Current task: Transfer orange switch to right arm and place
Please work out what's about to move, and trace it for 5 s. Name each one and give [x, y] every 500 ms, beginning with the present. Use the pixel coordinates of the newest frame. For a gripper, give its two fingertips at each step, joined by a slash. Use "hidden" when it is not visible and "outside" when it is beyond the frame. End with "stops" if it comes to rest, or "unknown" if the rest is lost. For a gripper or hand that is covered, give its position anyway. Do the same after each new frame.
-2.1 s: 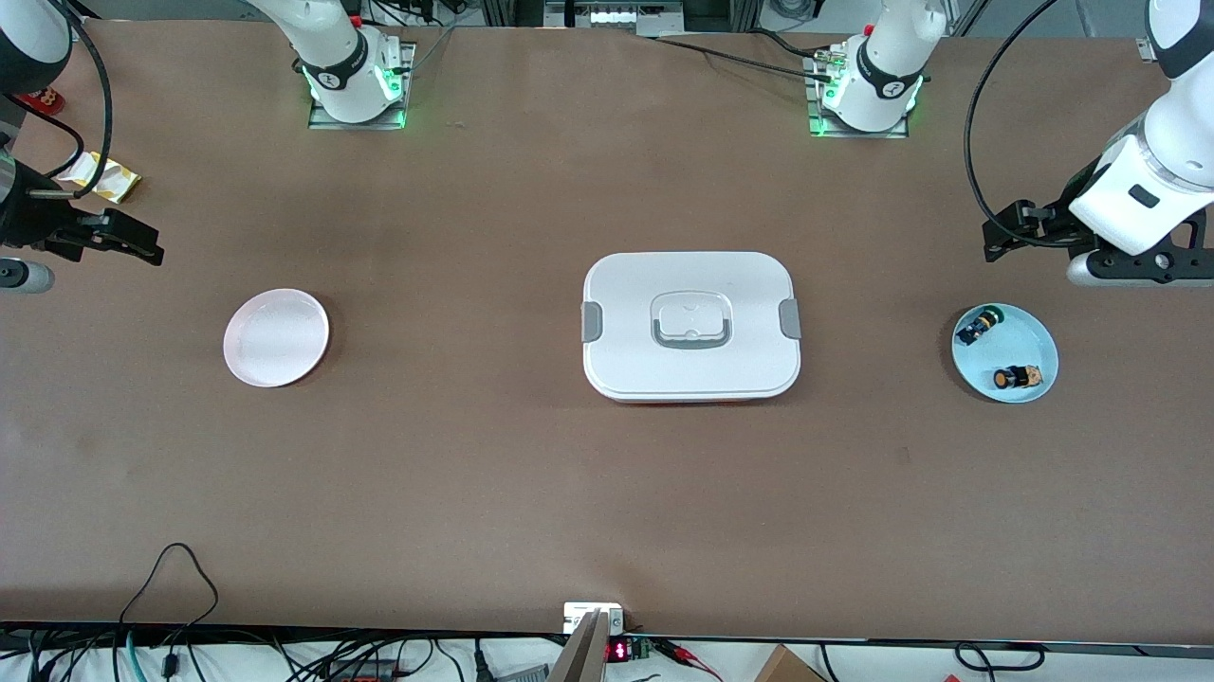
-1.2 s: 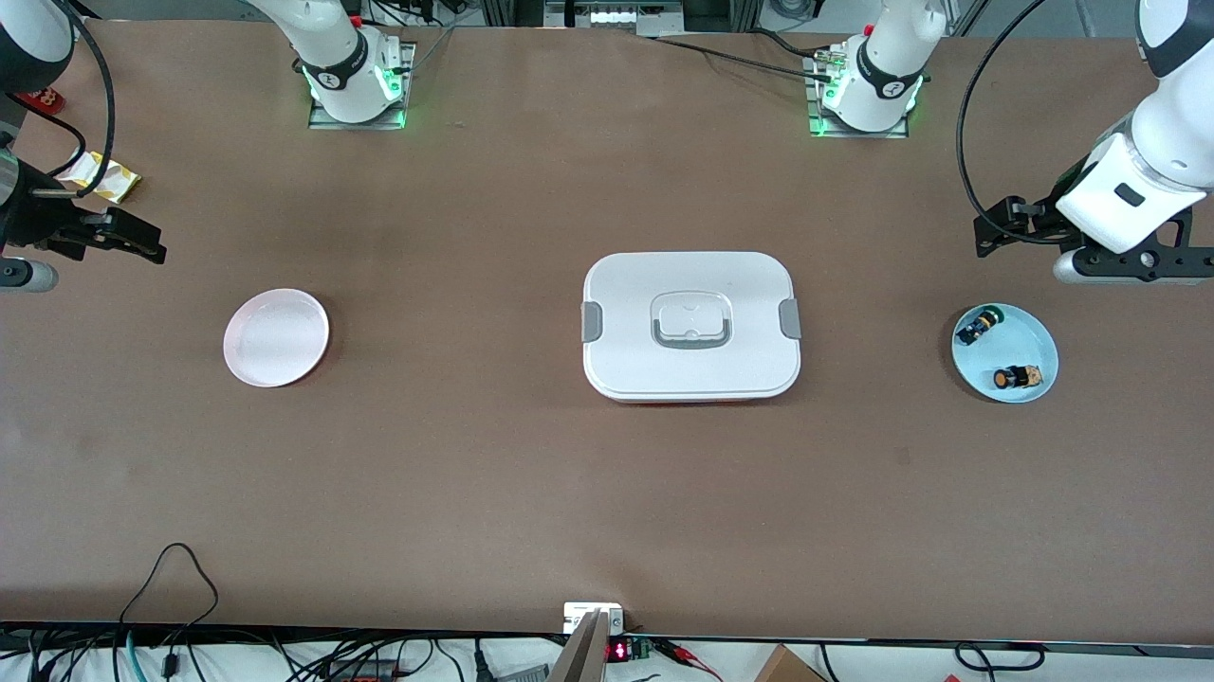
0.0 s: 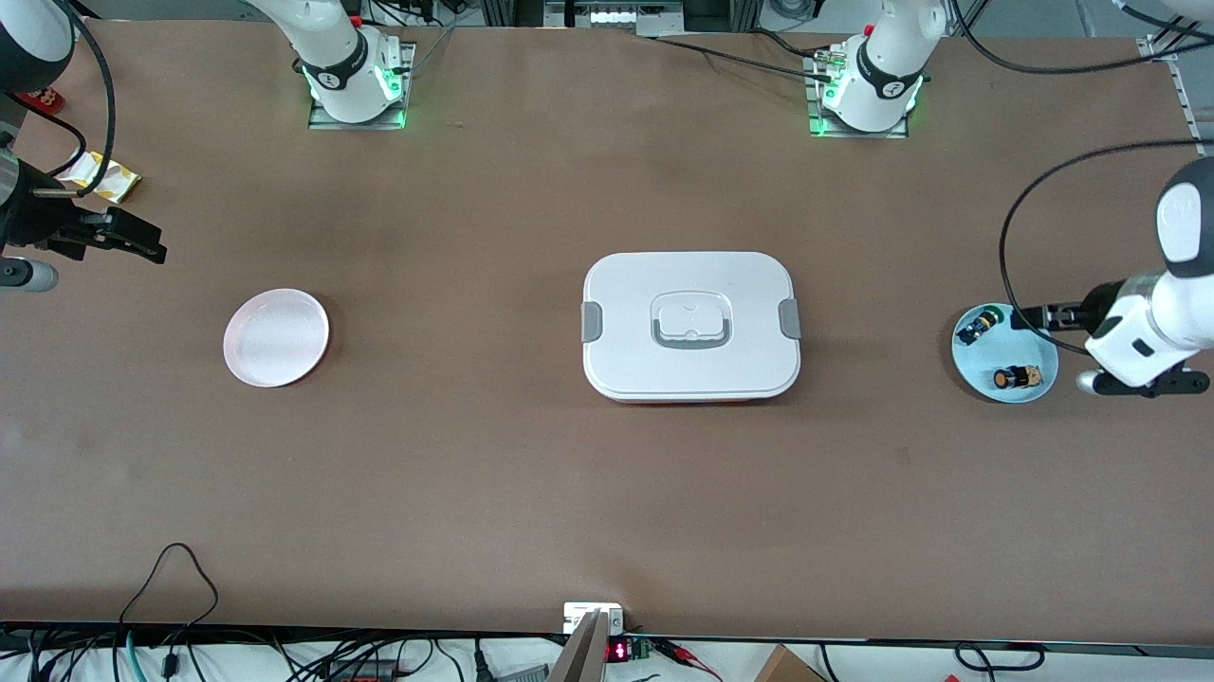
orange and black switch: [1019, 377] [1019, 377] [1019, 377] [1017, 376] [1011, 375] [1008, 372] [1006, 359] [974, 342] [877, 322] [778, 297] [660, 283]
robot's left gripper: [1013, 322]/[1077, 320] [1016, 367]/[1070, 368] [1005, 376]/[1055, 375] [997, 375]/[1045, 374] [988, 379]/[1034, 377] [992, 379]/[1027, 377] [991, 357]/[1027, 357] [954, 341]/[986, 348] [863, 314]/[876, 338] [774, 268]/[767, 311] [661, 254]/[649, 307]

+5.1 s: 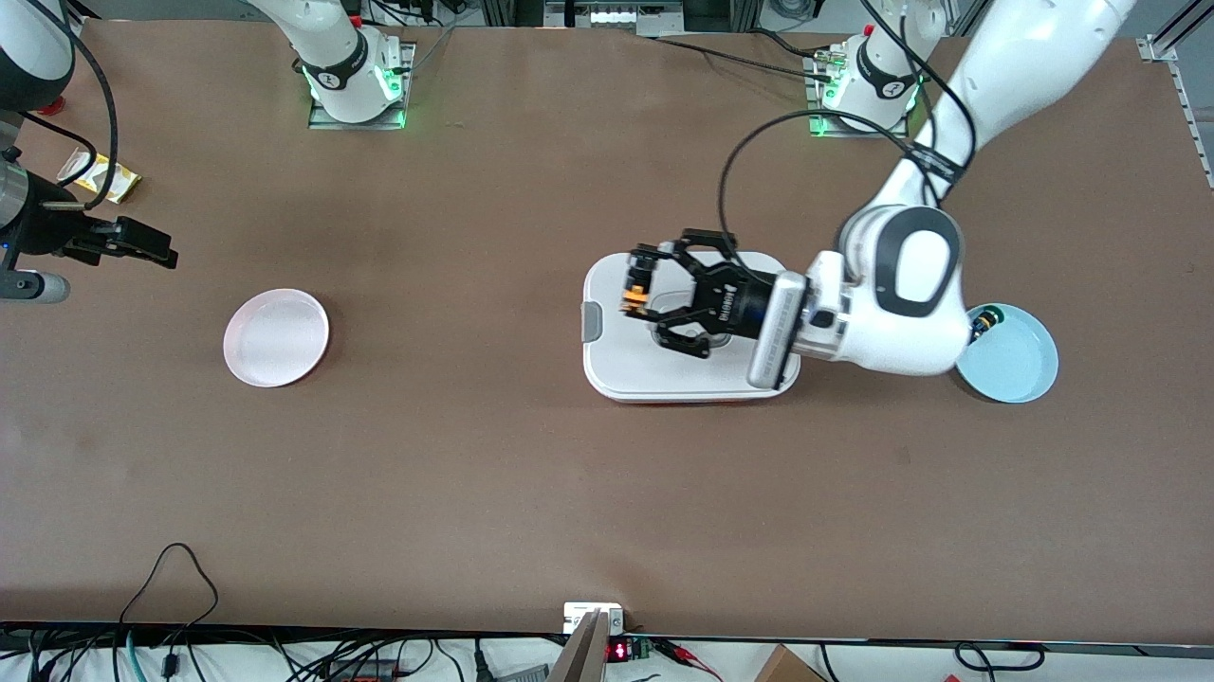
orange and black switch: [639, 280] [579, 275] [537, 270] stops
robot's left gripper: [637, 251]/[627, 306] [538, 246]/[538, 302] [531, 245]/[532, 301] [526, 239]/[526, 295] stops
robot's right gripper: [100, 258]/[170, 261] [142, 261]/[201, 261] [240, 275]/[277, 270] [329, 267]/[335, 266] [388, 260]/[383, 264] [447, 260]/[442, 269] [476, 265]/[466, 280] [511, 264]/[501, 282] [533, 263]/[526, 281] [544, 262]/[540, 279] [550, 268]/[548, 276]

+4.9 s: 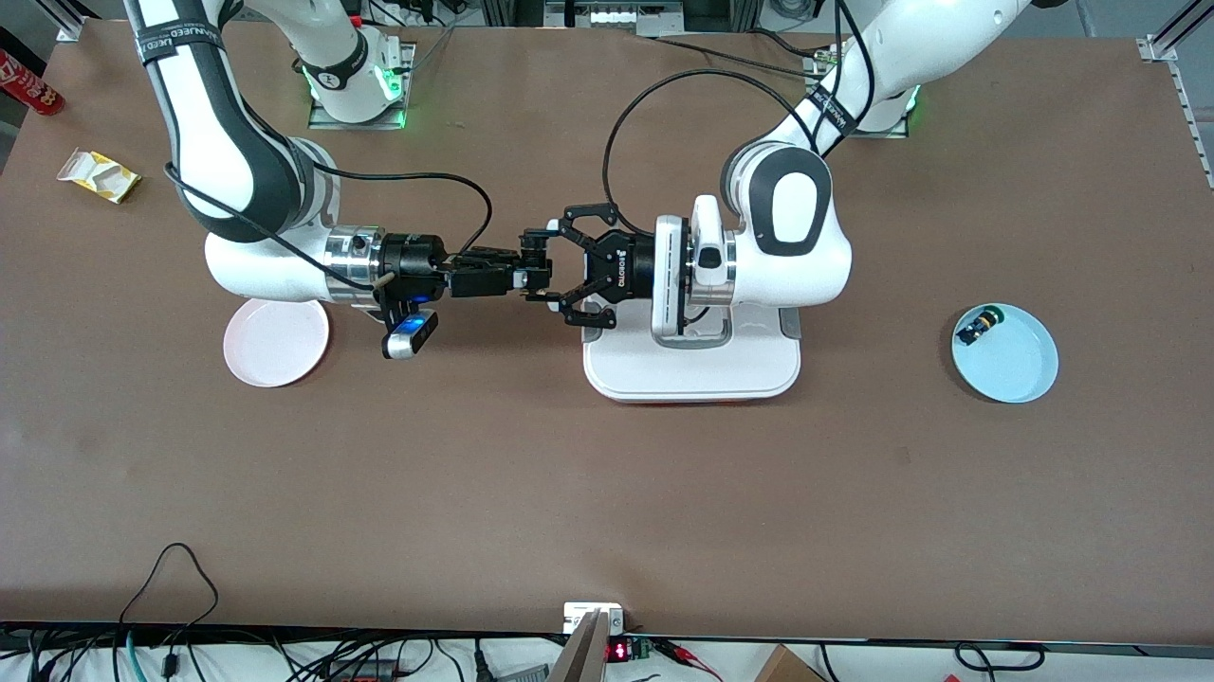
orange and black switch: [535, 265] [535, 265] [524, 266] [507, 267] [448, 255] [371, 251] [312, 260] [260, 286] [260, 300] [260, 313] [268, 324]
robot's left gripper: [524, 236]/[525, 293] [534, 225]/[536, 301] [551, 218]/[551, 298] [629, 205]/[622, 284] [739, 208]/[743, 272] [807, 228]/[843, 274] [923, 262]/[989, 294] [977, 274]/[1054, 293] [991, 266]/[1067, 272] [981, 264]/[1056, 271] [979, 264]/[1055, 271]
robot's right gripper: [550, 268]/[548, 276] [550, 268]/[548, 276] [550, 268]/[548, 276] [525, 271]/[522, 279] [463, 261]/[466, 265] [383, 257]/[392, 255] [311, 271]/[328, 263] [248, 312]/[267, 297] [236, 341]/[249, 321] [251, 350]/[259, 328] [267, 342]/[272, 321]

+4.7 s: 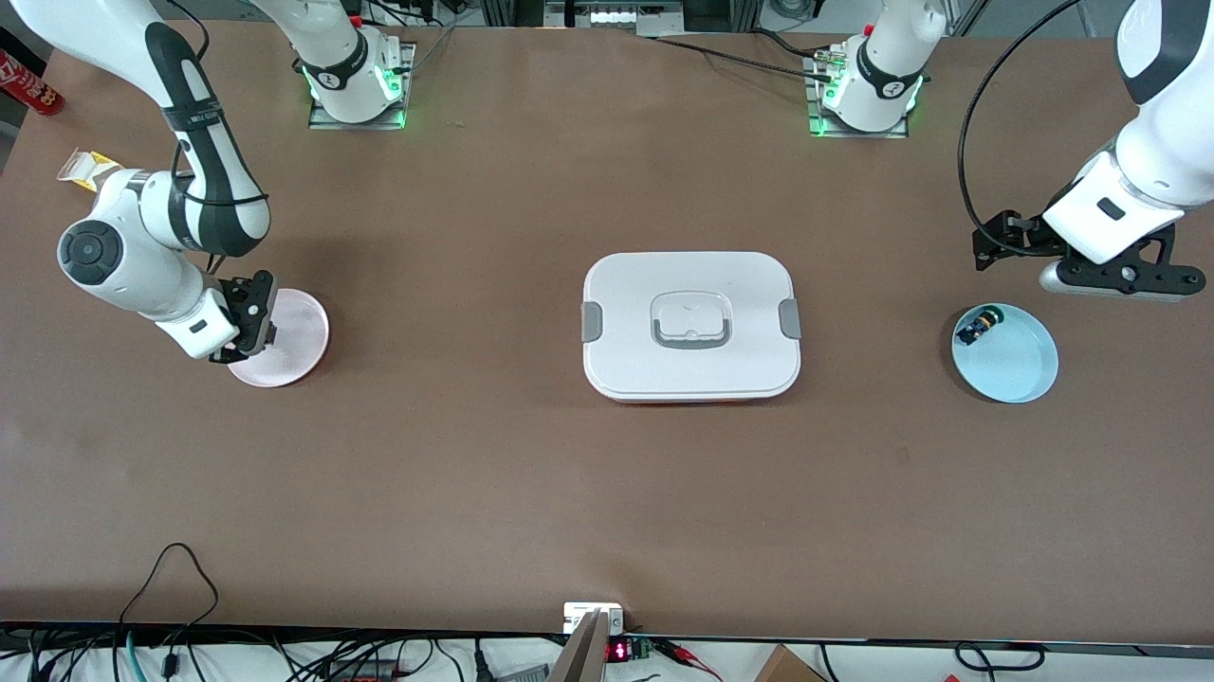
orange and black switch: [260, 318] [274, 327] [277, 335] stops
robot's right gripper: [257, 346]/[263, 325] [273, 342]/[278, 322] [276, 351]/[281, 331] [278, 350]/[284, 329] [250, 372]/[268, 326] [232, 357]/[266, 314] [236, 327]/[280, 298] [232, 318]/[284, 309] [166, 327]/[228, 319] [93, 313]/[165, 311] [60, 263]/[136, 267]

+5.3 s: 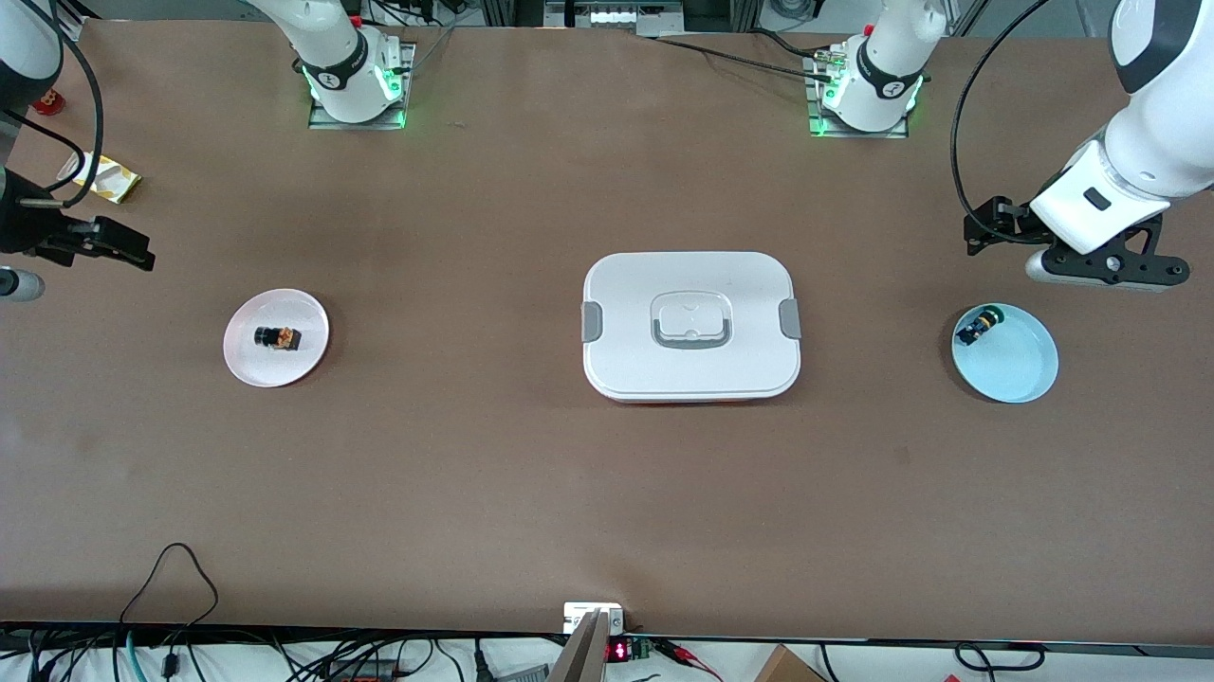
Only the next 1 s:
robot's right gripper: [74, 260]/[147, 264] [62, 223]/[137, 228] [81, 226]/[152, 230]

